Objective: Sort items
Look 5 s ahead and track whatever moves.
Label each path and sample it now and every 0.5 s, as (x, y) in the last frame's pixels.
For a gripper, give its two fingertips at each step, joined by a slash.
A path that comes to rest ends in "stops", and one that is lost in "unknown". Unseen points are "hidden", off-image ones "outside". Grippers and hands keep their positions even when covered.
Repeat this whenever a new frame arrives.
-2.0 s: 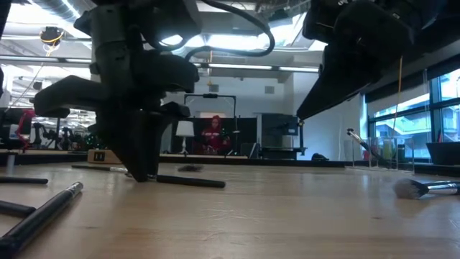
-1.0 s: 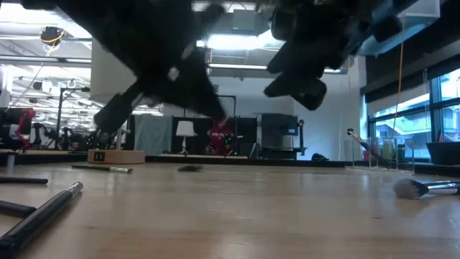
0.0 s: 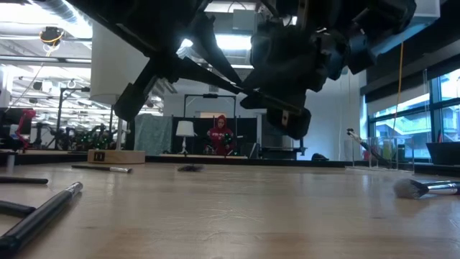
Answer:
slim black makeup brush: (267, 98) (270, 127) (322, 104) (349, 96) (367, 125) (374, 150) (368, 150) stops
round-headed makeup brush with silver ferrule: (436, 189) (436, 189) (436, 189) (436, 189) (436, 189) (436, 189) (436, 189) (436, 189) (436, 189) (436, 189) (422, 174)
robot's left gripper: (239, 87)/(238, 89) (244, 90)/(241, 98) (237, 108)/(242, 116) (211, 145)/(219, 149) (208, 140)/(215, 145) (208, 139)/(215, 144) (208, 139)/(215, 144) (206, 139)/(213, 144) (210, 149)/(218, 152) stops
robot's right gripper: (245, 86)/(245, 100) (256, 122)/(256, 125) (314, 100)/(315, 100) (345, 89)/(347, 88) (359, 126)/(361, 125) (360, 136)/(365, 134) (328, 109)/(333, 110) (338, 84)/(339, 90) (409, 121)/(397, 127) (446, 160)/(421, 161) outside/(429, 192)

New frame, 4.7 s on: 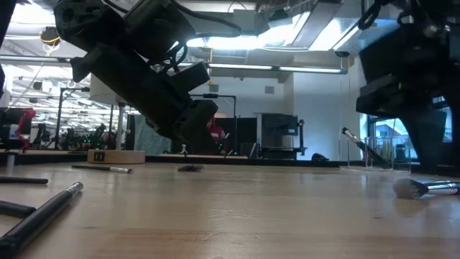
round-headed makeup brush with silver ferrule: (436, 189) (412, 165) (389, 141) (379, 131) (378, 132) (376, 133) (374, 144) (371, 163) (369, 171) (369, 171) (370, 162)
robot's right gripper: outside/(432, 169) outside/(447, 208) (433, 188)/(427, 187) (349, 81)/(351, 81) (367, 115)/(369, 114) (368, 122)/(371, 120) (368, 120)/(368, 119) (346, 127)/(347, 128) (350, 161)/(350, 159) (352, 177)/(351, 174) (358, 183)/(358, 183)

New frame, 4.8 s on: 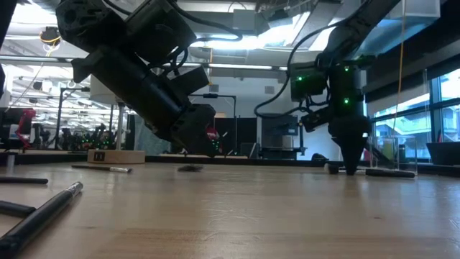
round-headed makeup brush with silver ferrule: (369, 171) (370, 147) (371, 123) (372, 105) (371, 113) (371, 121) (373, 130) (378, 142) (376, 139) (388, 142) (388, 142)
robot's right gripper: (358, 184)/(357, 182) (353, 171)/(353, 171) (341, 93)/(343, 92) (361, 107)/(363, 106) (358, 110)/(360, 109) (358, 120)/(360, 119) (363, 127)/(366, 126) (365, 135)/(369, 134) (339, 102)/(344, 104) (339, 75)/(341, 79) (390, 107)/(393, 108)

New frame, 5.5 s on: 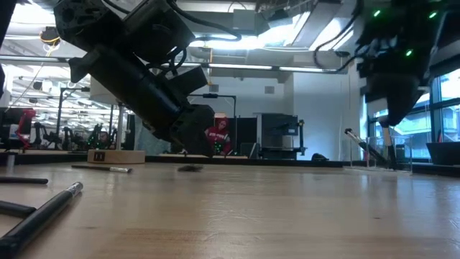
round-headed makeup brush with silver ferrule: (388, 142) (378, 141) stops
medium makeup brush with silver ferrule: hidden hidden hidden hidden hidden hidden hidden hidden (436, 192) (371, 101) (368, 93)
robot's left gripper: (205, 151)/(213, 155) (206, 154)/(214, 157) (206, 154)/(213, 157) (204, 154)/(212, 157) (208, 152)/(216, 155) (212, 150)/(218, 153) (205, 148)/(211, 150) (188, 144)/(193, 146) (188, 143)/(194, 145) (191, 142)/(198, 145) (206, 161)/(214, 167)
robot's right gripper: (391, 126)/(394, 124) (353, 122)/(356, 121) (335, 104)/(335, 103) (324, 87)/(324, 87) (370, 112)/(376, 117) (459, 120)/outside outside outside (425, 204)/(432, 205) (343, 90)/(346, 90) (361, 88)/(364, 86)

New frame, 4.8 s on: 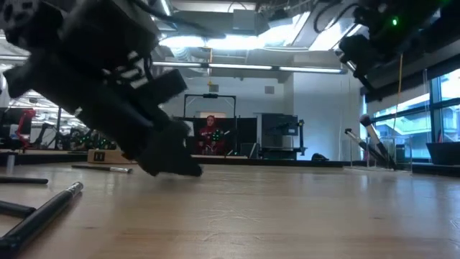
medium makeup brush with silver ferrule: (359, 76) (380, 117) (382, 141) (384, 142) (385, 144) (387, 145) (388, 145) (386, 139) (385, 132) (385, 134) (386, 139)
robot's left gripper: (193, 169)/(200, 175) (222, 123)/(230, 129) (219, 123)/(228, 128) (217, 120)/(226, 124) stops
robot's right gripper: (355, 76)/(358, 75) (372, 111)/(375, 109) (370, 115)/(377, 112) (357, 97)/(366, 93) (362, 103)/(365, 102) (362, 110)/(370, 109) (362, 123)/(366, 122) (365, 114)/(365, 114) (368, 104)/(368, 104) (363, 114)/(363, 114) (363, 112)/(363, 111)

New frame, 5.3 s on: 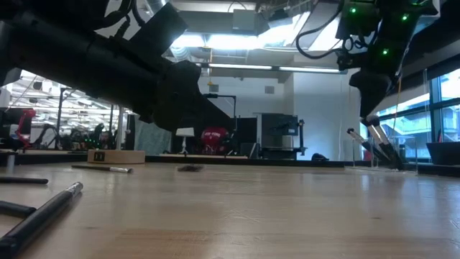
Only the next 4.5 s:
wide fan makeup brush: (190, 168) (190, 168) (190, 168) (190, 168) (190, 168) (190, 168) (197, 168) (200, 167) (207, 166) (221, 165)
robot's left gripper: (218, 118)/(227, 121) (216, 93)/(224, 96) (167, 62)/(167, 49) (171, 119)/(173, 119) (192, 120)/(190, 124) (190, 153)/(181, 157) (200, 164)/(190, 169) (192, 171)/(190, 172) (205, 168)/(204, 169) (220, 168)/(221, 168)
robot's right gripper: (363, 117)/(365, 114) (310, 72)/(315, 78) (279, 43)/(280, 57) (284, 106)/(282, 113) (303, 138)/(297, 140) (330, 161)/(324, 158) (330, 161)/(324, 157) (328, 160)/(323, 157) (317, 154)/(318, 151) (319, 135)/(321, 133)

